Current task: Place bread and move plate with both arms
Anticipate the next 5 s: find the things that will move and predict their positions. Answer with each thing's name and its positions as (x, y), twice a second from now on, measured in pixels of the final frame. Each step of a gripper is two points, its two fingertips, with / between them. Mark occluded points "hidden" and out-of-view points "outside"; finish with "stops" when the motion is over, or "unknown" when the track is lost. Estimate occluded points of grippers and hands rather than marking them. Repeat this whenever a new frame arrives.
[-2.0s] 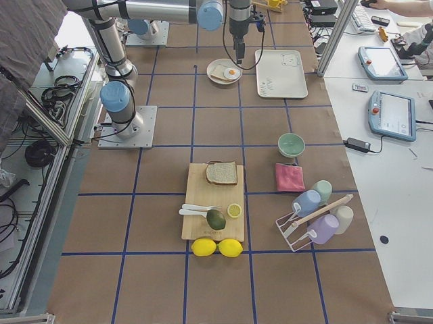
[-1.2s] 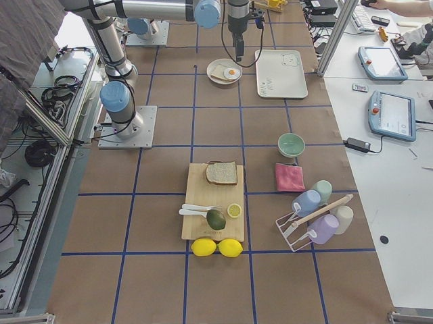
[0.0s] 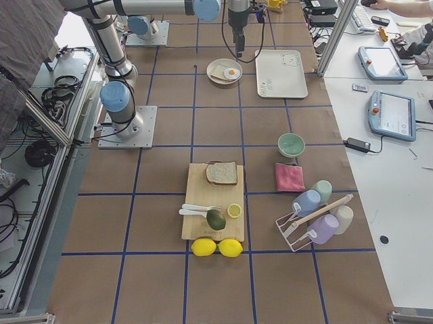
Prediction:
robot's right gripper: (236, 43)/(239, 56) (236, 44)/(239, 57) (239, 49)/(241, 63) (244, 74)/(246, 91) (241, 123)/(243, 144) (229, 153)/(230, 173) (224, 167)/(224, 186) (223, 171)/(223, 188) (218, 177)/(218, 187) stops

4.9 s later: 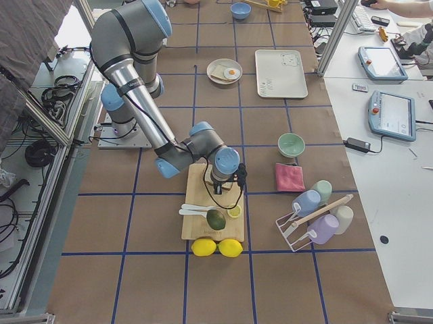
brown-crusted bread slice: (222, 173) (223, 173) (226, 163) (230, 147) (242, 93) (235, 75) (229, 62) (227, 63) (225, 63) stops
robot's left gripper: outside outside outside outside outside outside outside outside outside outside outside/(230, 3)
robot's right gripper: (216, 179)/(216, 188) (221, 179)/(221, 182) (222, 170)/(222, 173) (234, 144)/(235, 147) (243, 96)/(244, 98) (236, 58)/(236, 60) (230, 61)/(229, 64) (224, 61)/(224, 63) (224, 64)/(223, 66) (226, 63)/(226, 69) (239, 57)/(239, 72)

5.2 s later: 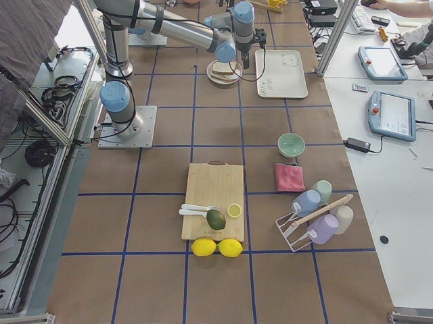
brown-crusted bread slice: (225, 67) (225, 67) (225, 67) (225, 67) (228, 65) (240, 59) (252, 53) (264, 58) (277, 64) stops
round cream plate: (224, 72) (224, 72) (224, 72) (225, 72) (229, 70) (241, 64) (253, 58) (266, 63) (279, 69) stops
pale bread slice: (223, 73) (223, 73) (223, 73) (223, 73) (227, 71) (239, 66) (251, 60) (264, 65) (277, 71) stops
robot's left gripper: (222, 7)/(228, 14) (219, 38)/(223, 45) (221, 52)/(225, 58) (221, 57)/(225, 62) (222, 62)/(222, 62) (225, 59)/(225, 59) (248, 50)/(249, 50) (267, 56)/(268, 56) (271, 61)/(272, 61) (267, 49)/(273, 51) (247, 21)/(254, 25)
robot's right gripper: (243, 54)/(245, 69) (250, 45)/(255, 57) (243, 32)/(248, 44) (241, 30)/(246, 42) (239, 35)/(242, 48) (236, 35)/(239, 48) (235, 35)/(238, 47) (238, 36)/(240, 48) (238, 36)/(241, 48) stops

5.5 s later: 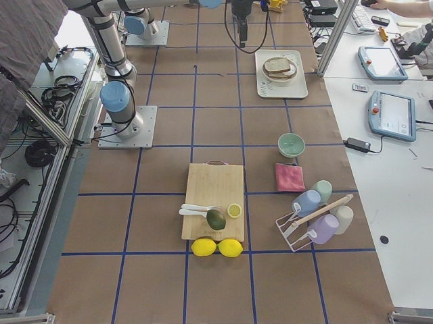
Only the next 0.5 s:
robot's left gripper: outside/(231, 5) outside

